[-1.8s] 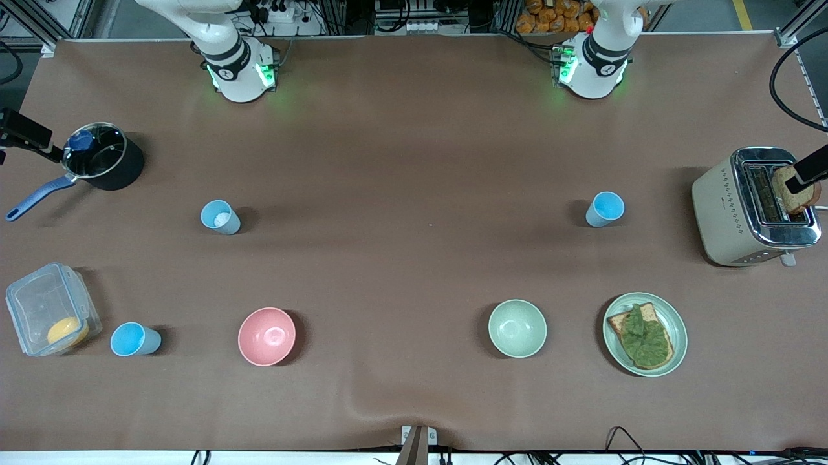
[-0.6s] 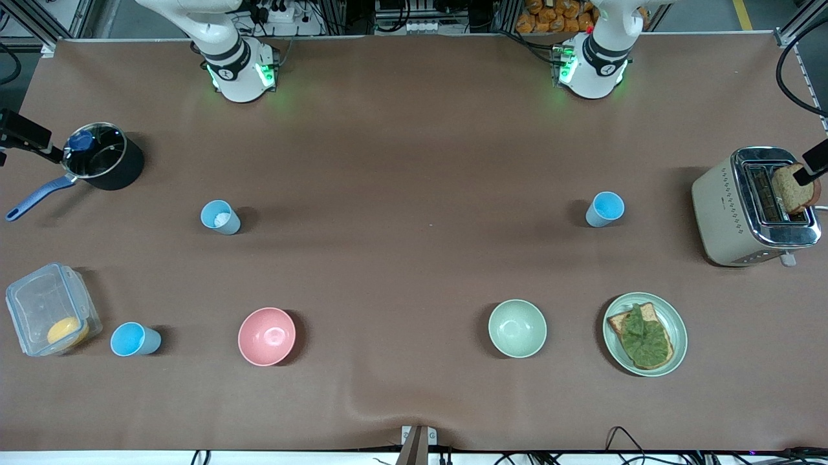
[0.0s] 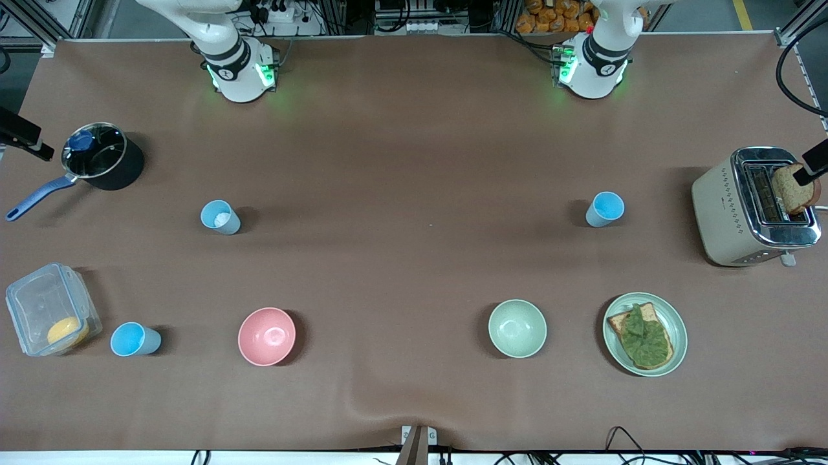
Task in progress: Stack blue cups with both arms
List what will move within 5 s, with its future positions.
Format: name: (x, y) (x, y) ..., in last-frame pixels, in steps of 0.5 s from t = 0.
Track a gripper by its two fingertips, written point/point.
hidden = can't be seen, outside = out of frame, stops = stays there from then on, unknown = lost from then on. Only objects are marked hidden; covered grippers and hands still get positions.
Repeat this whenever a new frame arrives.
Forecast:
pale blue cup: (220, 217) (220, 217) (220, 217) (220, 217) (220, 217) (220, 217) (221, 216) (225, 214) (226, 215) (226, 216) (243, 222)
robot's left gripper: (800, 181)/outside (803, 181)/outside (804, 180)/outside (805, 180)/outside (823, 178)/outside (826, 177)/outside (817, 178)/outside (742, 187)/(796, 183) (719, 180)/(771, 177) (688, 187)/(741, 185) (693, 189)/(745, 186)
robot's right gripper: outside/(51, 156) outside/(50, 154) outside/(50, 153) (26, 183)/(77, 181) (129, 231)/(172, 225) (186, 224)/(222, 220) (206, 222)/(239, 222) (212, 217)/(246, 217) (223, 213)/(250, 213) (233, 213)/(241, 213) (237, 219)/(238, 219)

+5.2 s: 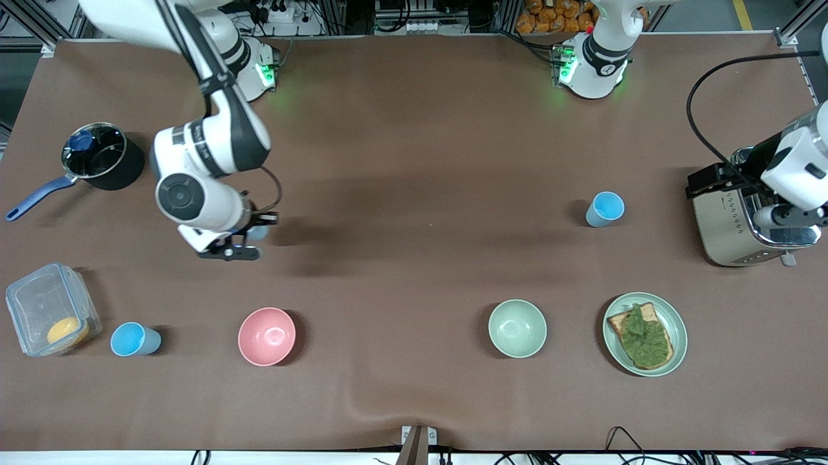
pale blue cup: (252, 225) hidden hidden hidden (404, 216) stops
bright blue cup: (604, 209) (604, 209) (604, 209) (604, 209) (604, 209) (604, 209) (604, 209) (605, 208) (555, 207) (472, 188) (430, 196)
robot's left gripper: (689, 195)/(740, 192) (658, 209)/(704, 207) (628, 220)/(671, 220) (599, 216)/(638, 218) (579, 208)/(615, 211) (577, 205)/(606, 208) (586, 208)/(590, 209) (598, 202)/(600, 202) (544, 194)/(545, 194) (458, 173)/(460, 174) (417, 184)/(419, 184)
robot's right gripper: (260, 221)/(261, 221) (365, 217)/(367, 217) (418, 213)/(419, 214) (415, 215)/(417, 215) (398, 217)/(420, 225) (313, 227)/(352, 241) (191, 241)/(234, 253) (105, 212)/(152, 217) (97, 204)/(144, 207) (99, 196)/(146, 199) (97, 195)/(145, 198)

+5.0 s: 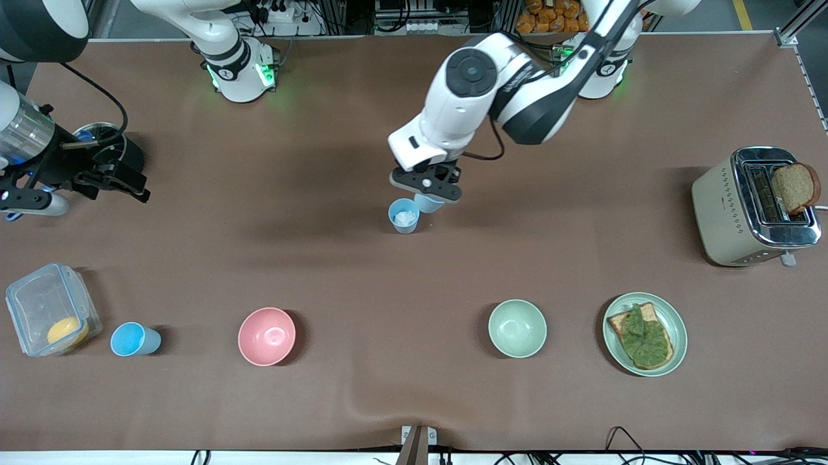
bright blue cup: (431, 196) (419, 200) (408, 204) stops
robot's left gripper: (418, 184)/(420, 184) (399, 192)/(400, 193) (391, 193)/(392, 194) (394, 198)/(396, 198) (393, 198)/(395, 198) (387, 199)/(401, 202) (393, 211)/(419, 217) (483, 201)/(527, 206) (605, 170)/(654, 174) (663, 152)/(714, 150) (709, 159)/(764, 153)
robot's right gripper: (97, 195)/(145, 198) (95, 194)/(143, 197) (66, 187)/(115, 194) (64, 184)/(113, 192) (71, 190)/(120, 196) (68, 188)/(117, 195) (68, 190)/(116, 197) (69, 190)/(117, 197) (52, 184)/(101, 192) (43, 181)/(93, 190) (45, 175)/(95, 182)

